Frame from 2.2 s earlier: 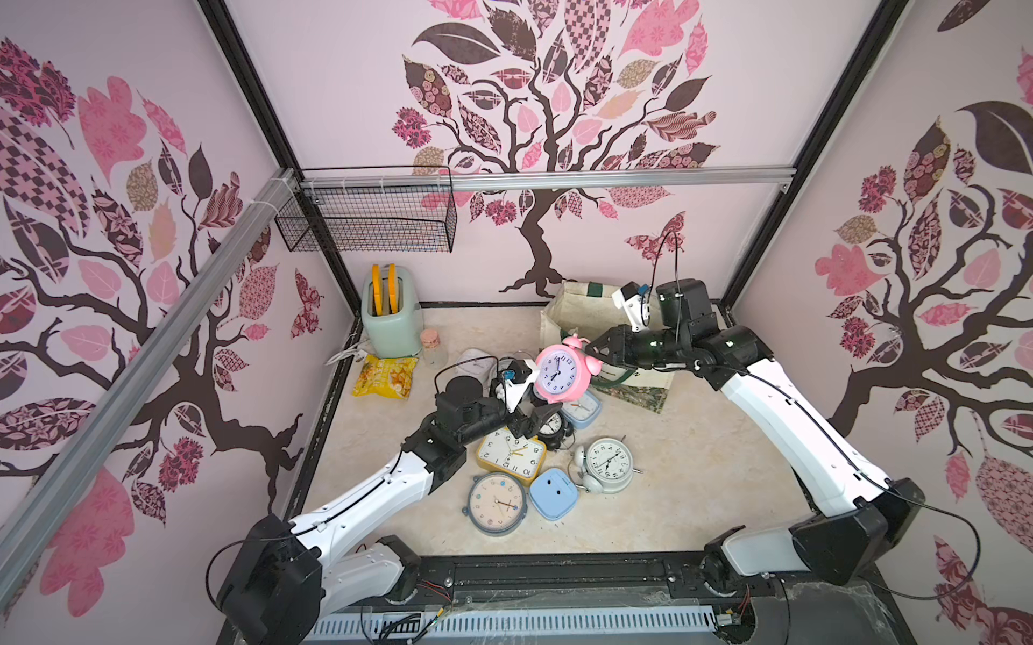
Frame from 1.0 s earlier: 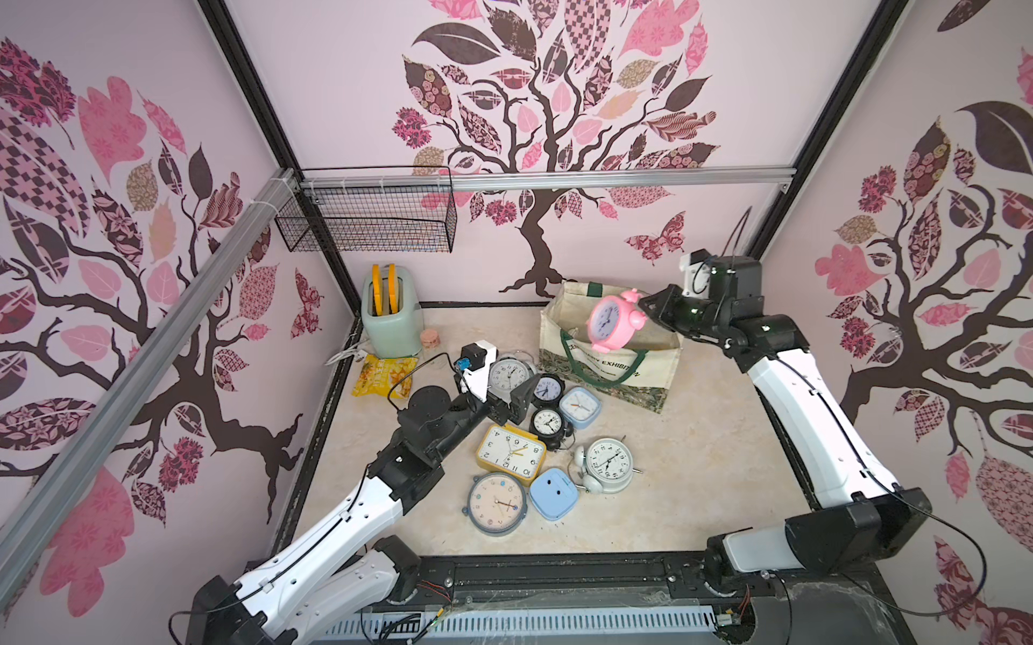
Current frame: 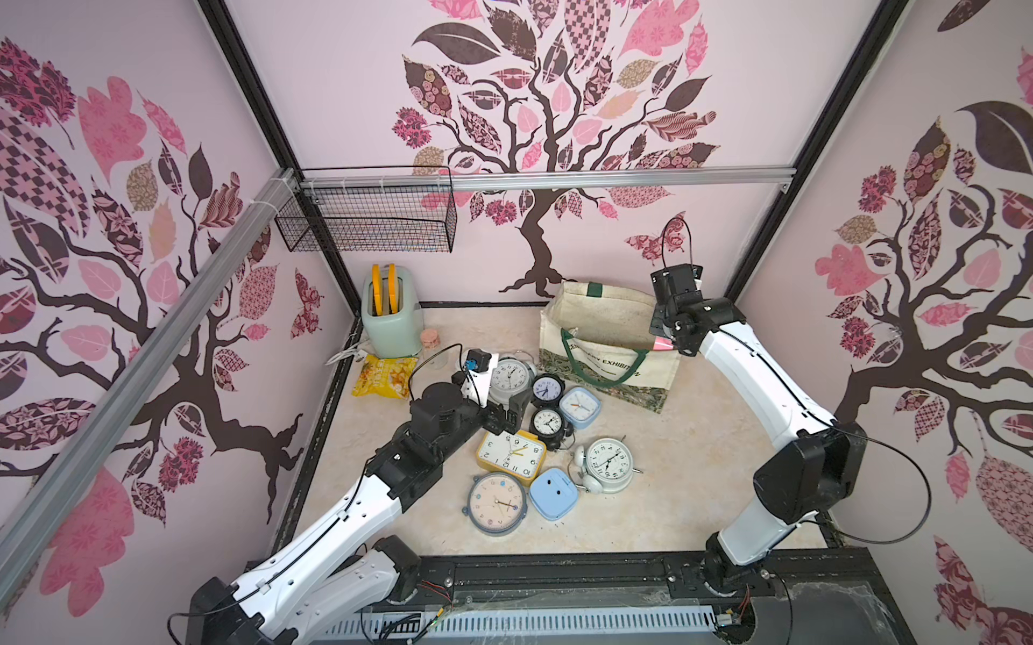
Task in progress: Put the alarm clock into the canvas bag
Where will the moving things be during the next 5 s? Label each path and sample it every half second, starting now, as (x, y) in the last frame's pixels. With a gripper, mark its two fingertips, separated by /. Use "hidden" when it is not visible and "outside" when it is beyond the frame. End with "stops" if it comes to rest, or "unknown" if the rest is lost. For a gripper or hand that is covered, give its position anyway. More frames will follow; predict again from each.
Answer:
white square alarm clock: (475, 366) (475, 366) (475, 366) (475, 366) (475, 366) (475, 366) (475, 366) (473, 371) (465, 386) (460, 399) (457, 402)
robot's left gripper: (493, 372)/(532, 391) (492, 372)/(532, 390) (488, 372)/(528, 388) (480, 376)/(521, 387) (470, 349)/(508, 352) (463, 341)/(497, 344) (459, 340)/(492, 342) (457, 353)/(490, 355) (447, 376)/(480, 376) (439, 388)/(476, 387) (437, 394)/(472, 405)
robot's right gripper: (676, 322)/(679, 322) (670, 339)/(674, 340) (638, 343)/(661, 348) (628, 320)/(668, 331) (619, 337)/(659, 348) (601, 358)/(639, 365) (597, 361)/(633, 368) (591, 366)/(627, 371) (580, 371)/(615, 375) (579, 377)/(612, 380) (571, 389)/(604, 389)

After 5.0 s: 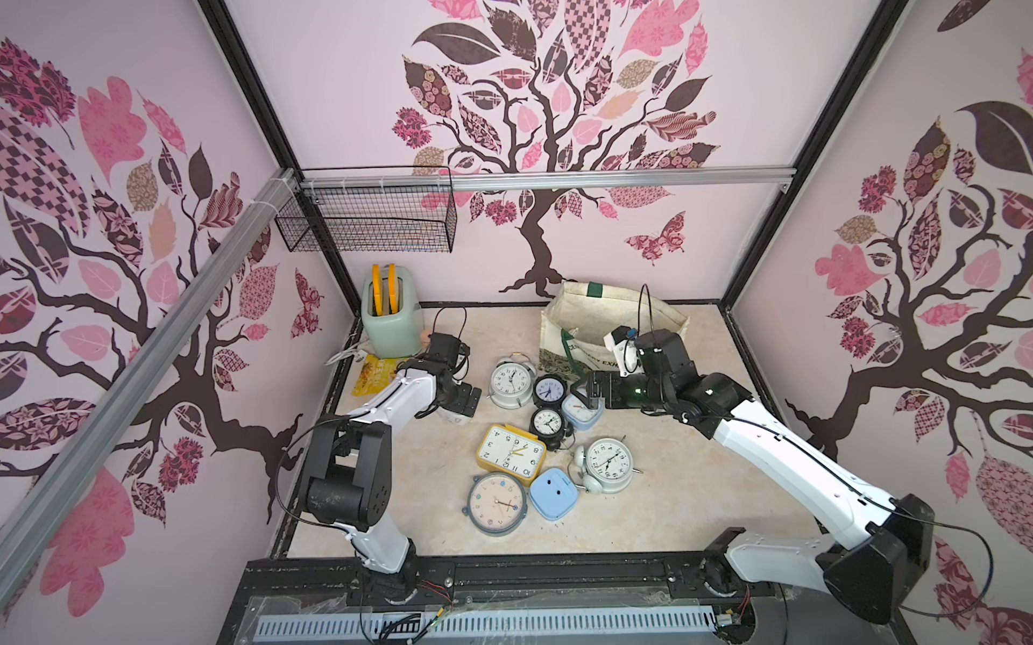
white square alarm clock: (457, 402) (457, 402) (462, 399) (469, 392) (485, 377) (532, 384) (536, 384) (537, 384) (550, 372) (612, 313) (618, 320)
robot's left gripper: (437, 394)/(472, 405) (442, 396)/(475, 408) (448, 392)/(481, 406) (449, 393)/(481, 406) (451, 364)/(488, 375) (527, 375)/(551, 404) (529, 376)/(552, 405) (529, 377)/(554, 405) (524, 372)/(553, 400) (489, 349)/(528, 370) (489, 351)/(528, 371)
robot's right gripper: (571, 389)/(604, 389) (568, 394)/(601, 393) (568, 394)/(600, 393) (568, 394)/(600, 393) (565, 379)/(598, 377) (548, 365)/(578, 364) (539, 389)/(563, 387) (542, 389)/(559, 388) (541, 383)/(555, 384) (610, 309)/(624, 316) (616, 313)/(631, 318)

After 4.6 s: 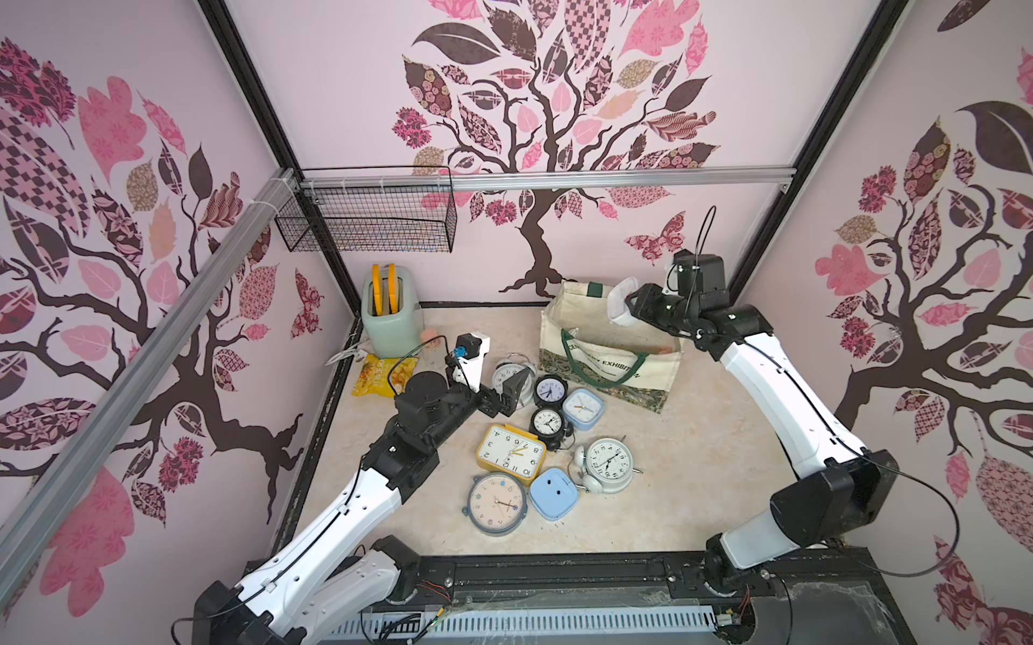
white square alarm clock: (625, 302) (617, 324) (579, 350) hidden hidden hidden hidden hidden hidden hidden hidden
yellow rectangular clock: (512, 453) (512, 453) (512, 453) (512, 453) (512, 453) (512, 453) (512, 453) (512, 453) (497, 447) (471, 440) (471, 440)
robot's left gripper: (489, 350)/(528, 371) (490, 351)/(529, 371) (491, 352)/(529, 372) (487, 359)/(526, 376) (473, 399)/(514, 408) (474, 476)/(516, 478) (462, 494)/(503, 485) (446, 478)/(487, 462) (430, 478)/(470, 456) stops
robot's right gripper: (625, 299)/(639, 307) (614, 321)/(629, 325) (599, 361)/(615, 360) (590, 332)/(625, 332) (602, 336)/(641, 340) (593, 360)/(628, 364) (550, 444)/(579, 435) (533, 468)/(560, 464) (505, 456)/(530, 455) (497, 425)/(521, 425) (520, 507)/(524, 504)

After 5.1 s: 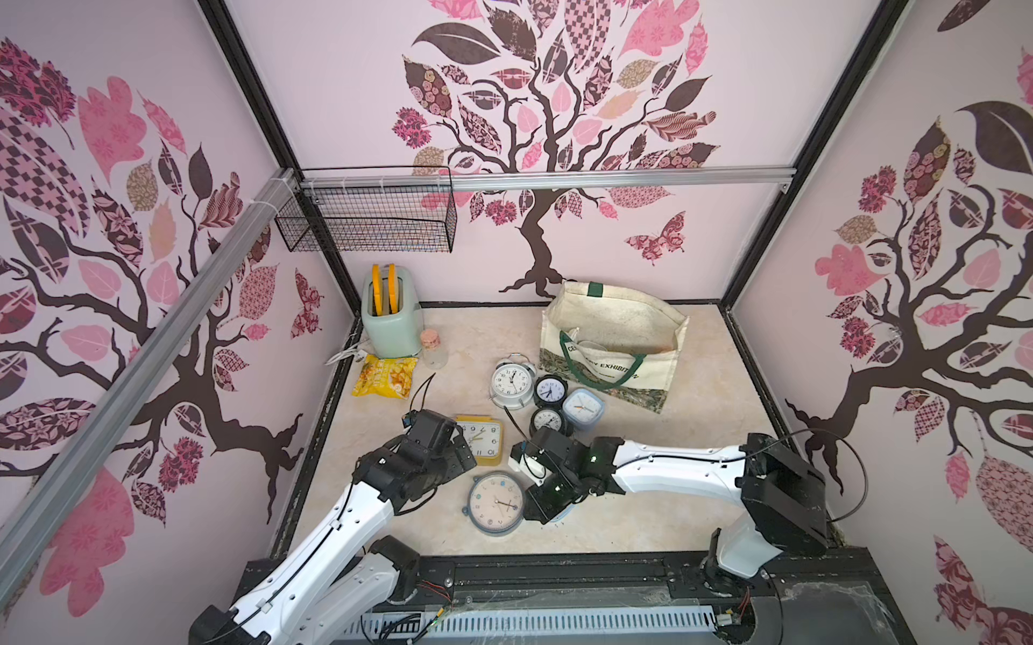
round blue-grey clock with cream face: (497, 503) (497, 503) (490, 498) (484, 492) (476, 487) (467, 482) (451, 481) (448, 482) (452, 480) (476, 472) (506, 467)
robot's left gripper: (429, 476)/(468, 454) (425, 471)/(465, 450) (418, 468)/(458, 447) (417, 468)/(453, 441) (422, 459)/(457, 434) (417, 456)/(453, 432) (411, 455)/(448, 433) (410, 491)/(442, 458) (427, 506)/(457, 471) (446, 487)/(474, 455) (484, 477)/(513, 449)
robot's right gripper: (524, 517)/(528, 515) (522, 539)/(524, 538) (508, 477)/(509, 477) (490, 453)/(493, 453) (506, 522)/(508, 520) (488, 513)/(490, 513) (463, 451)/(466, 451) (481, 450)/(493, 448) (489, 451)/(512, 445) (504, 446)/(530, 440) (520, 445)/(550, 440)

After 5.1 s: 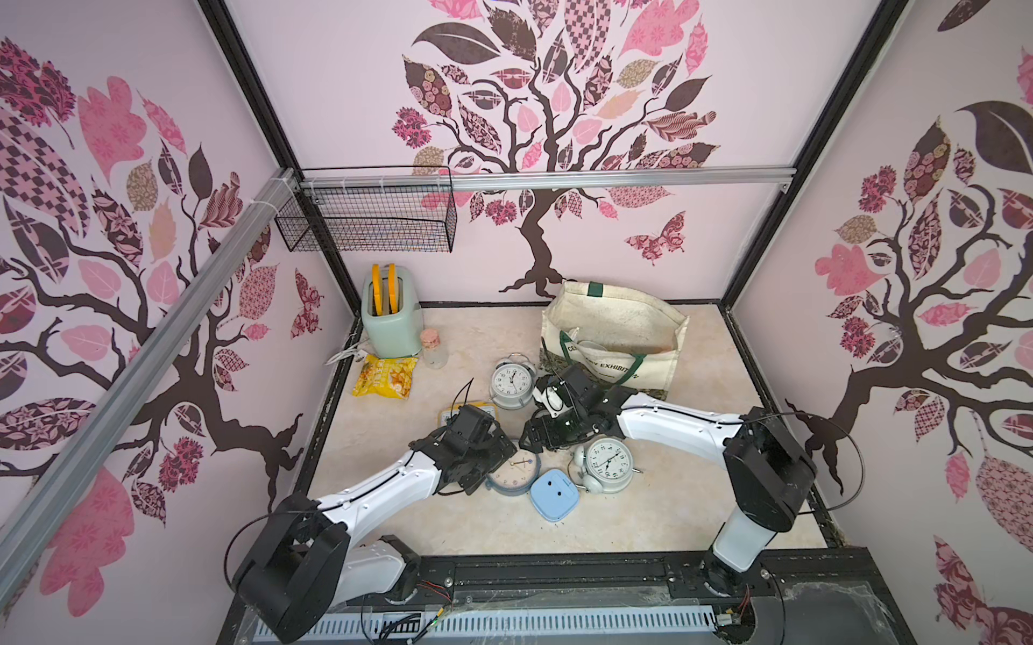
round blue-grey clock with cream face: (512, 466) (512, 466) (512, 466) (507, 465) (496, 463) (486, 461) (492, 457) (502, 447) (508, 429) stops
yellow rectangular clock: (468, 422) (468, 422) (468, 422) (465, 410) (462, 399) stops
robot's left gripper: (484, 475)/(514, 449) (456, 447)/(490, 432) (466, 455)/(489, 444) (461, 438)/(481, 426) (449, 434)/(477, 419) (440, 473)/(474, 451) (468, 485)/(499, 462) (489, 474)/(519, 451) (490, 454)/(525, 439) (474, 448)/(512, 458) (482, 449)/(518, 460)
robot's right gripper: (521, 445)/(552, 439) (531, 455)/(560, 449) (530, 464)/(558, 458) (526, 471)/(548, 466) (504, 451)/(517, 448) (482, 434)/(497, 430) (502, 404)/(532, 402) (538, 408)/(570, 405) (554, 413)/(586, 409) (560, 423)/(591, 418) (563, 423)/(593, 418)

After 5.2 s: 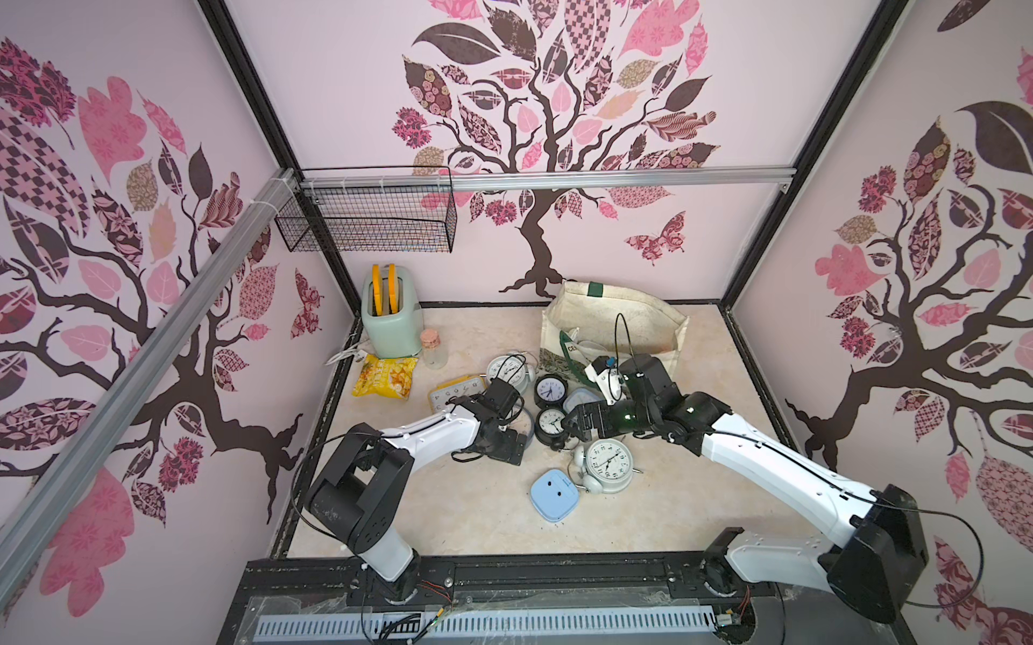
round blue-grey clock with cream face: (507, 427) (505, 424) (505, 389) (524, 375) (531, 373) (534, 375) (540, 370) (616, 295) (603, 323) (588, 328) (582, 332)
robot's left gripper: (483, 447)/(518, 456) (486, 445)/(517, 450) (485, 413)/(517, 419) (511, 398)/(539, 410) (516, 395)/(544, 409) (516, 396)/(544, 409) (509, 392)/(544, 408) (482, 378)/(521, 394) stops
robot's right gripper: (562, 424)/(592, 418) (562, 425)/(592, 419) (562, 393)/(591, 393) (543, 367)/(569, 369) (532, 376)/(555, 377) (536, 378)/(555, 380) (538, 377)/(552, 378) (620, 295)/(633, 301) (603, 321)/(615, 329) (579, 324)/(589, 334) (575, 322)/(591, 337)

